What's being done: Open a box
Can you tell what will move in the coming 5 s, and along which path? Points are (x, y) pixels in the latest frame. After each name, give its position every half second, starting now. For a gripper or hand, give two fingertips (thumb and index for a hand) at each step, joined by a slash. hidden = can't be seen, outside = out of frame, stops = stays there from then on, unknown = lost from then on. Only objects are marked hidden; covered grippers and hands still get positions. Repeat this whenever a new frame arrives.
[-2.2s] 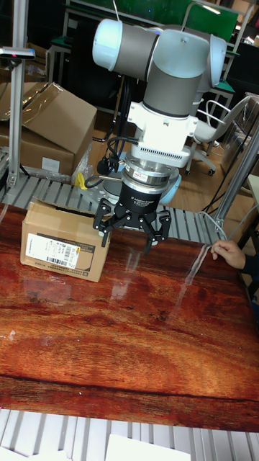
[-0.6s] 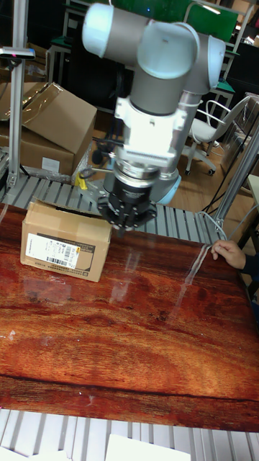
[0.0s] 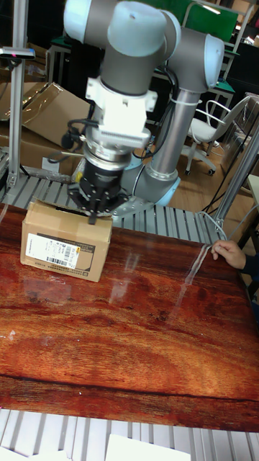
cardboard box with white label: (66, 241) (66, 241) (65, 241) (65, 242) (65, 243) (62, 241) (59, 243) (57, 246) (55, 248) stops
black two-finger gripper: (90, 224)/(93, 224) (83, 220)/(86, 221) (78, 219)/(81, 219) (73, 221)/(76, 221) (69, 223)/(72, 223) (61, 227)/(64, 227) (56, 225)/(59, 225) (52, 222)/(55, 222) (49, 221)/(53, 221) (50, 223)/(53, 223) (51, 225)/(54, 225)
human hand: (215, 249)/(214, 259) (215, 250)/(214, 259) (205, 251)/(205, 256) (158, 255)/(163, 238) (112, 259)/(121, 221) (99, 252)/(99, 210) (132, 250)/(129, 224) (175, 252)/(171, 243) (204, 254)/(200, 255) (212, 258)/(208, 259) (220, 262)/(216, 263)

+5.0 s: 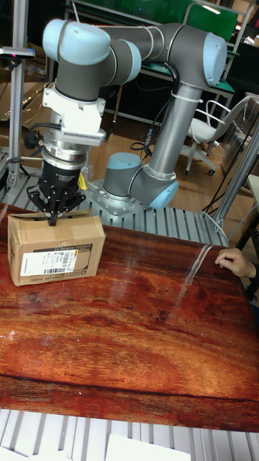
cardboard box with white label: (55, 248) (55, 248) (55, 245) (55, 241) (55, 241) (55, 244) (55, 247) (54, 246) (53, 241) stops
black two-finger gripper: (51, 225)/(54, 225) (50, 225)/(53, 225) (50, 219)/(53, 219) (51, 208)/(54, 208) (49, 205)/(52, 205) (46, 210)/(48, 210) (42, 214)/(45, 214) (43, 216)/(46, 215) (49, 213)/(52, 212) (51, 221)/(55, 221) (56, 229)/(60, 228)

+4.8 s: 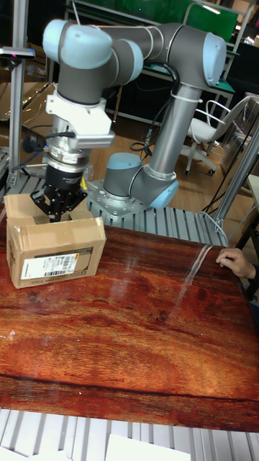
cardboard box with white label: (53, 241) (53, 241) (53, 241) (53, 241) (53, 241) (53, 241) (53, 241) (53, 241) (52, 241) (51, 240) (48, 240)
black two-finger gripper: (53, 226)/(56, 226) (61, 233)/(65, 233) (70, 240)/(73, 239) (72, 247)/(75, 247) (70, 254)/(74, 254) (68, 254)/(71, 254) (64, 244)/(67, 244) (59, 234)/(63, 234) (52, 235)/(55, 235) (43, 239)/(46, 238) (33, 235)/(36, 234)
human hand: (221, 260)/(216, 262) (221, 260)/(216, 262) (221, 260)/(216, 262) (221, 260)/(217, 262) (222, 260)/(217, 262) (217, 260)/(211, 258) (205, 259)/(197, 249) (193, 257)/(183, 241) (151, 247)/(144, 235) (102, 235)/(99, 229) (101, 233)/(95, 221)

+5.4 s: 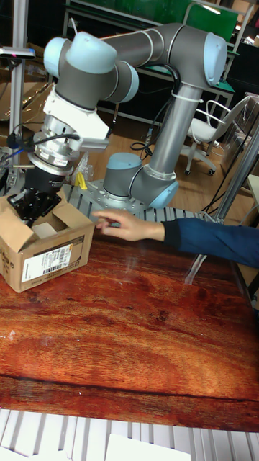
black two-finger gripper: (25, 231)/(28, 231) (18, 236)/(21, 236) (8, 242)/(11, 241) (6, 248)/(10, 248) (7, 249)/(11, 249) (12, 243)/(15, 242) (17, 237)/(20, 236) (30, 234)/(34, 234) (44, 232)/(48, 231) (55, 232)/(58, 231) (61, 235)/(64, 234)
human hand: (101, 231)/(92, 214) (155, 245)/(148, 235) (222, 262)/(217, 262) (223, 261)/(218, 262) stops

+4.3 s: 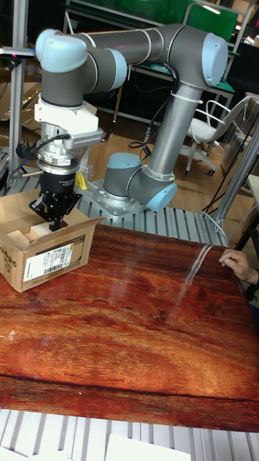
black two-finger gripper: (53, 231)/(56, 230) (59, 234)/(62, 233) (65, 235)/(68, 234) (71, 228)/(74, 226) (77, 220)/(80, 219) (83, 214)/(86, 213) (87, 212)/(90, 211) (90, 210)/(93, 209) (93, 210)/(96, 209) (95, 212)/(98, 211) (94, 215)/(97, 214)

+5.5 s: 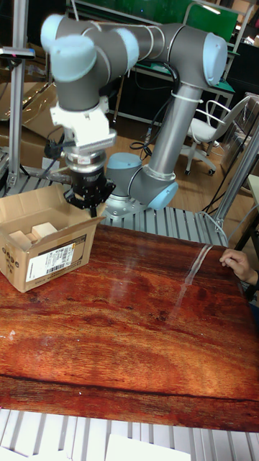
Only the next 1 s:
black two-finger gripper: (93, 218)/(96, 217) (108, 214)/(111, 214) (122, 211)/(126, 211)

